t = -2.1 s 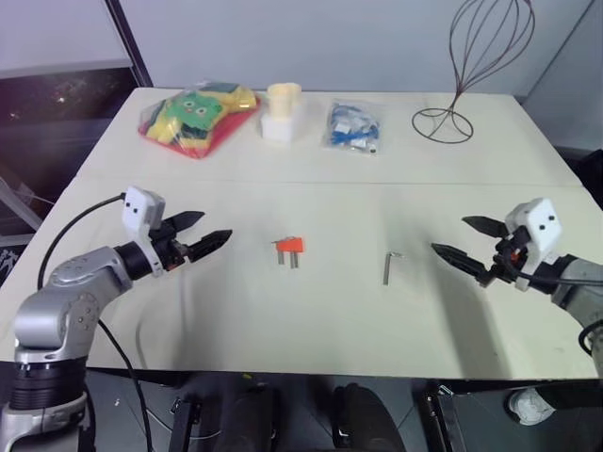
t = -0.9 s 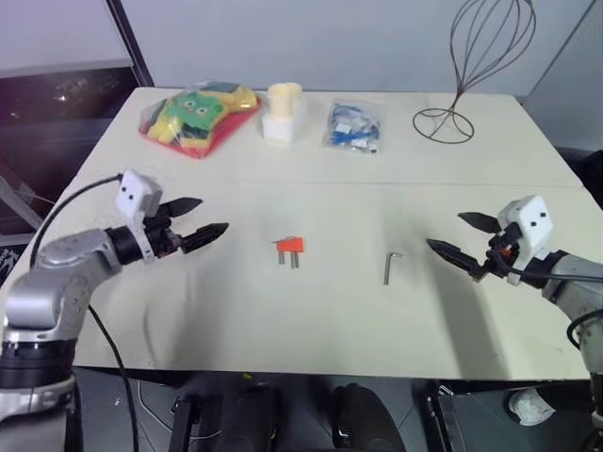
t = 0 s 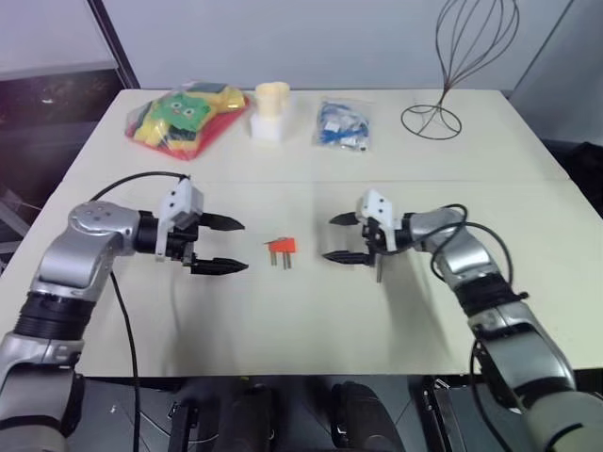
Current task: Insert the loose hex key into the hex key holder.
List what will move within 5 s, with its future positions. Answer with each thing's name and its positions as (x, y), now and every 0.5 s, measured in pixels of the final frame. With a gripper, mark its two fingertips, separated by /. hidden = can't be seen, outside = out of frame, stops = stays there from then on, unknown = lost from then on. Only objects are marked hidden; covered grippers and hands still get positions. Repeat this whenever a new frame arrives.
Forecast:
orange hex key holder: (282, 247) (281, 247) (278, 244) (292, 217) (307, 176) (306, 170) (302, 169) (307, 169) (304, 178) stops
left gripper: (246, 227)/(250, 266) (243, 226)/(250, 266) (238, 224)/(250, 263) (233, 207)/(249, 240) (255, 171)/(271, 195) (280, 164)/(294, 183) (292, 165)/(306, 181) (301, 171)/(309, 178) (304, 167)/(312, 181) stops
right gripper: (328, 221)/(321, 255) (296, 229)/(292, 260) (285, 235)/(283, 251) (300, 207)/(298, 224) (313, 164)/(317, 183) (312, 157)/(317, 176) (309, 155)/(315, 176) (314, 154)/(318, 175) (308, 166)/(314, 186) (307, 160)/(313, 191) (306, 152)/(312, 198)

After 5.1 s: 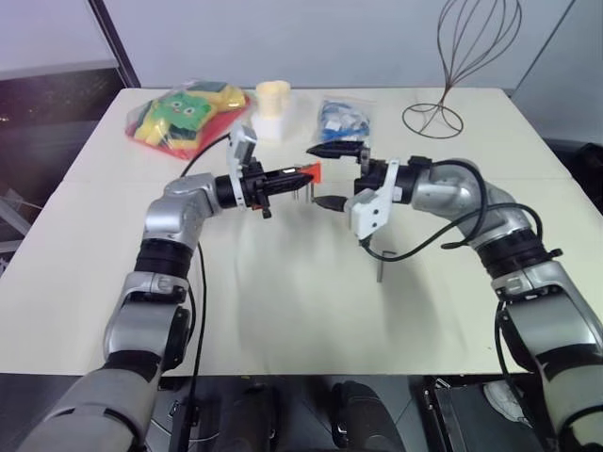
orange hex key holder: (307, 175) (301, 190) (297, 205) (297, 203) (298, 201) (296, 198) (294, 194) (301, 179) (318, 160) stops
silver L-shaped hex key: (383, 265) (385, 266) (388, 266) (385, 267) (383, 268) (378, 268) (365, 202) (347, 102) (334, 103) (329, 117) (331, 115)
left gripper: (307, 169)/(314, 176) (301, 184)/(307, 192) (295, 200)/(302, 208) (296, 198)/(303, 206) (297, 196)/(303, 203) (295, 193)/(302, 201) (294, 190)/(301, 197) (302, 174)/(308, 180) (319, 154)/(326, 161) stops
right gripper: (305, 151)/(312, 200) (342, 207)/(342, 231) (369, 265)/(362, 267) (375, 263)/(368, 266) (380, 261)/(375, 265) (376, 261)/(371, 265) (364, 195)/(359, 198) (349, 94)/(341, 95) (336, 93)/(329, 93) (331, 106)/(323, 107) (333, 105)/(325, 105)

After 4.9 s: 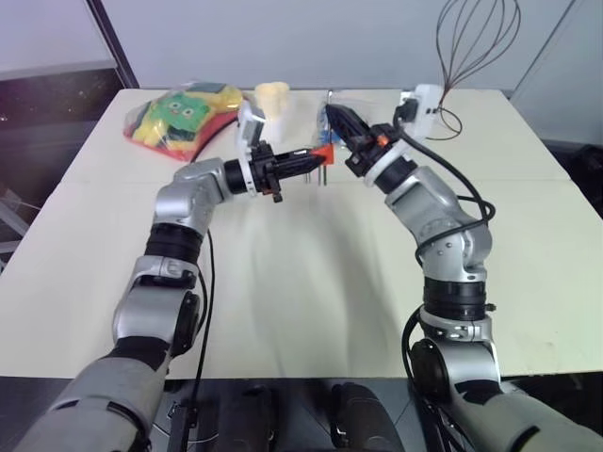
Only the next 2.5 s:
orange hex key holder: (319, 157) (318, 156) (318, 158) (317, 154) (306, 164) (260, 215)
silver L-shaped hex key: (331, 115) (330, 117) (329, 121) (325, 127) (317, 166) (269, 218)
left gripper: (319, 151)/(327, 158) (318, 151)/(325, 157) (318, 153)/(326, 159) (317, 148)/(324, 154) (306, 158)/(314, 164) (258, 212)/(266, 217)
right gripper: (333, 105)/(325, 105) (333, 106)/(326, 108) (331, 111)/(323, 112) (337, 124)/(313, 128) (357, 132)/(326, 147) (373, 179)/(352, 221)

